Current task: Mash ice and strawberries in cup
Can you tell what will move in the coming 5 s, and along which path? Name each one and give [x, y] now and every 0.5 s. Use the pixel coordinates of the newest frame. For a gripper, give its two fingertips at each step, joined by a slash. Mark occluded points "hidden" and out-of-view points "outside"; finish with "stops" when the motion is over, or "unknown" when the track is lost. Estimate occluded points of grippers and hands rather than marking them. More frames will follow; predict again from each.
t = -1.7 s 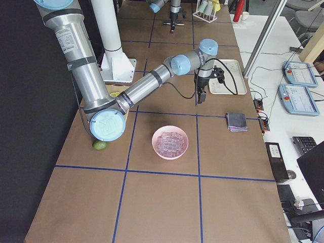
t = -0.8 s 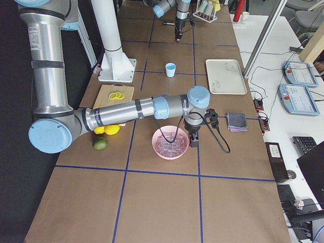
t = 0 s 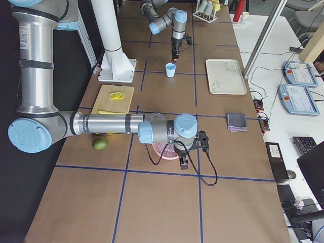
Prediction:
robot's left gripper: [173, 61]/[174, 63] [171, 62]/[172, 64] [171, 59]/[172, 65] [177, 48]/[178, 54] [183, 30]/[181, 36] [181, 17]/[179, 23] [177, 14]/[175, 20] [176, 18]/[175, 23] [179, 21]/[179, 26] stops

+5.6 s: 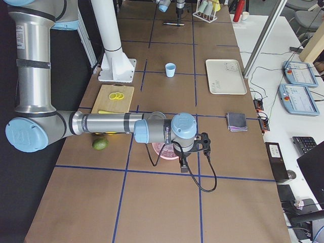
steel muddler with black tip: [174, 24] [174, 23] [177, 22] [181, 20] [183, 23] [181, 33] [181, 39] [178, 40] [176, 43] [176, 47] [176, 52]
robot's left gripper: [177, 22]/[178, 26] [178, 24]/[178, 26] [181, 21]/[181, 22] [189, 18]/[188, 19] [189, 23]/[187, 25] [187, 31]/[185, 32] [187, 35]/[185, 35] [182, 34]/[180, 35] [181, 36]/[179, 37] [181, 42]/[178, 44] [180, 46]/[178, 47]

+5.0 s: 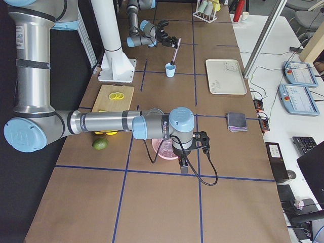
steel muddler with black tip: [176, 52] [175, 55] [175, 57] [177, 53] [179, 47] [182, 41] [186, 36] [190, 30] [190, 27] [185, 26] [181, 25]
robot's left gripper: [180, 46]/[178, 47] [179, 49]/[177, 50] [178, 52]/[176, 53] [178, 53]/[176, 54] [180, 47]/[178, 49] [189, 35]/[187, 36] [199, 30]/[198, 31] [201, 27]/[200, 28] [194, 25]/[195, 26] [188, 26]/[189, 27] [183, 25]/[183, 27]

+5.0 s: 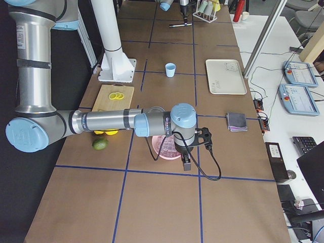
robot's left gripper: [182, 25]/[183, 27] [182, 24]/[181, 26] [182, 21]/[181, 22] [181, 20]/[181, 22] [181, 17]/[181, 22] [185, 6]/[184, 11] outside outside outside outside outside

